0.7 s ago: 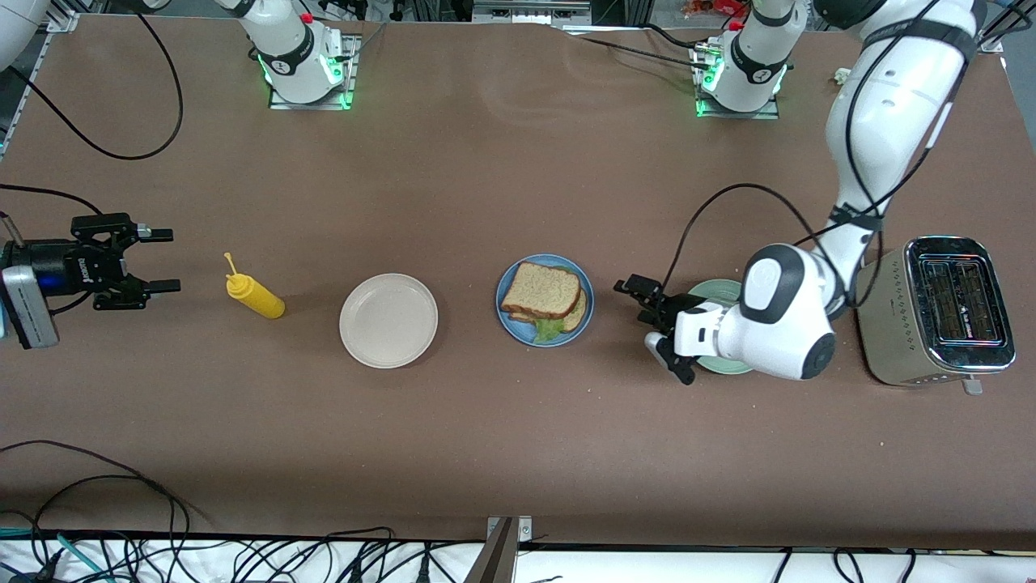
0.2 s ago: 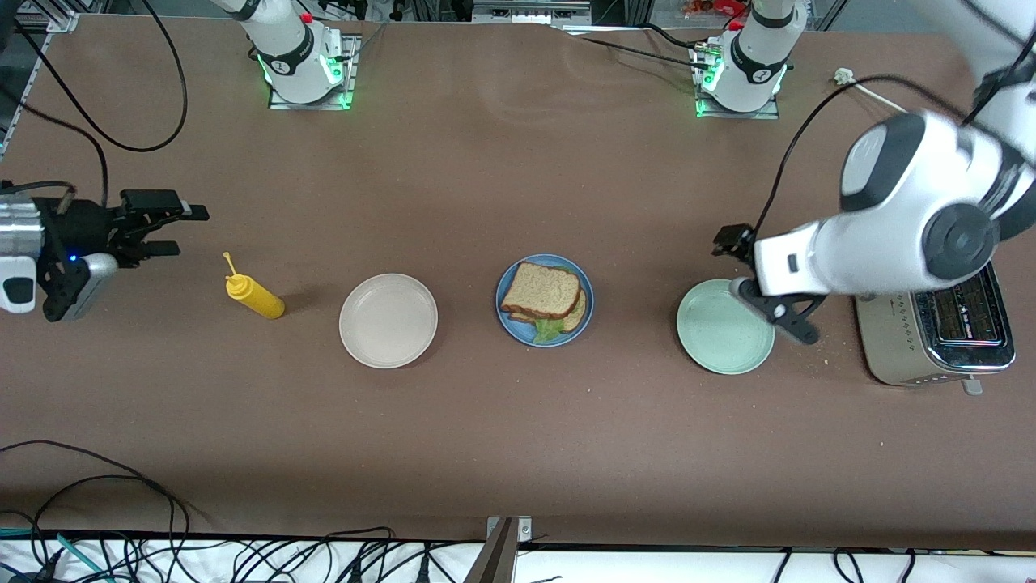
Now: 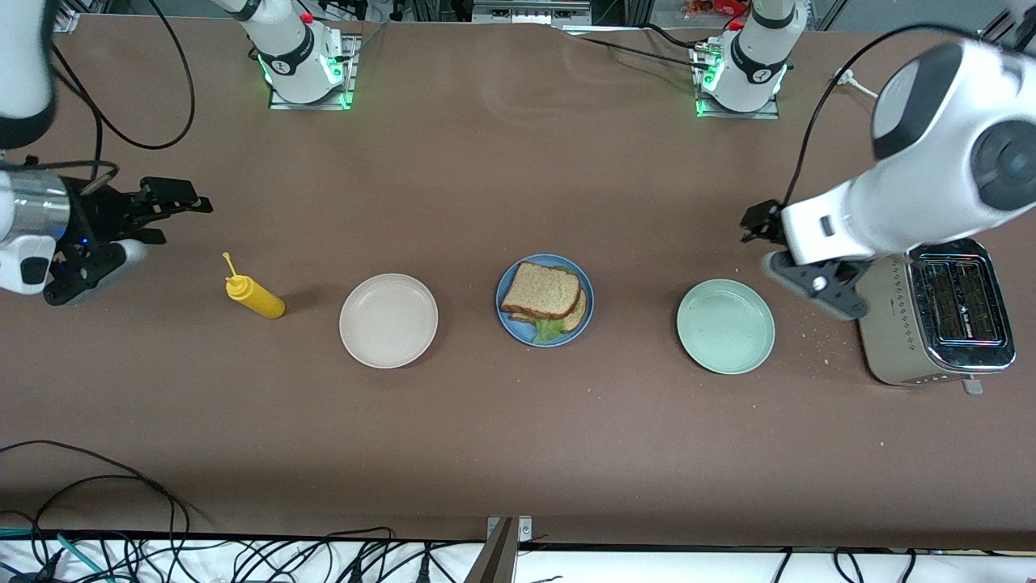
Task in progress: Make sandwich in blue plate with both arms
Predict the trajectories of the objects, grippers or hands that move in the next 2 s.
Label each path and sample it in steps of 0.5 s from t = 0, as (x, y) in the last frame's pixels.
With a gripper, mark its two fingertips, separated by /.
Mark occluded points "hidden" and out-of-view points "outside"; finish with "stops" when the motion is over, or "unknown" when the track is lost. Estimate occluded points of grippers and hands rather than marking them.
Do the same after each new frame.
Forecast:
robot's left gripper: (750, 236)/(802, 267) (832, 213)/(897, 234) (827, 192)/(891, 210) (827, 185)/(891, 201) (830, 185)/(894, 201)
robot's right gripper: (164, 235)/(208, 206) (115, 260)/(178, 247) (124, 242)/(188, 239) (131, 235)/(191, 240) (116, 229)/(176, 235)

